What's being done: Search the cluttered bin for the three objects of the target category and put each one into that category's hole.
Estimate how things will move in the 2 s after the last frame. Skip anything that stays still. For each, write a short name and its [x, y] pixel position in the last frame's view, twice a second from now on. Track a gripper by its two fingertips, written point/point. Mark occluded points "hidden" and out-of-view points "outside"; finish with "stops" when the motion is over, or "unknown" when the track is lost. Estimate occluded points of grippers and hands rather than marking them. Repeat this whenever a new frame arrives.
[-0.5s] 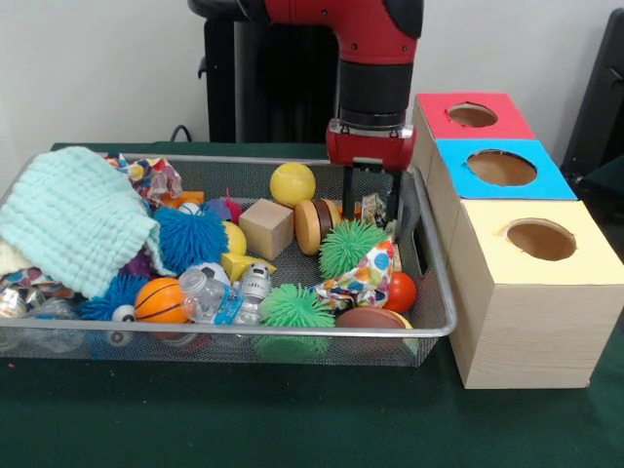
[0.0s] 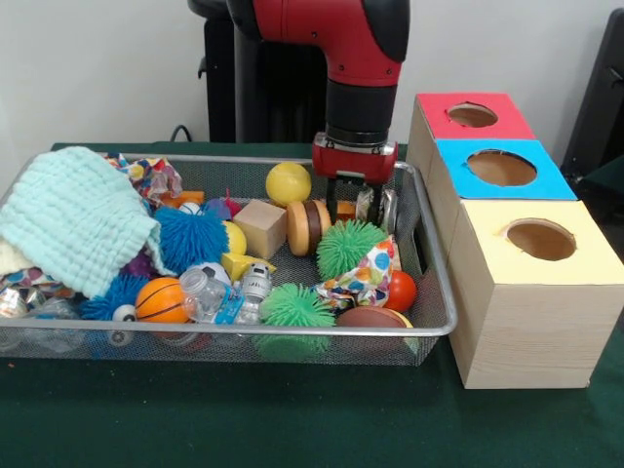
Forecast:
toy hamburger: [309, 227] [291, 237] [284, 241] stops
wooden cube: [259, 228] [256, 227] [247, 227] [238, 227] [237, 226]
yellow ball: [289, 184] [277, 184] [263, 183] [252, 182] [252, 182]
orange plastic toy: [337, 214] [321, 213] [309, 214] [301, 215] [300, 214]
gripper: [364, 227]/[334, 223] [331, 238]/[302, 232] [305, 242]/[276, 234] [296, 247]/[266, 239] [291, 247]/[262, 238]

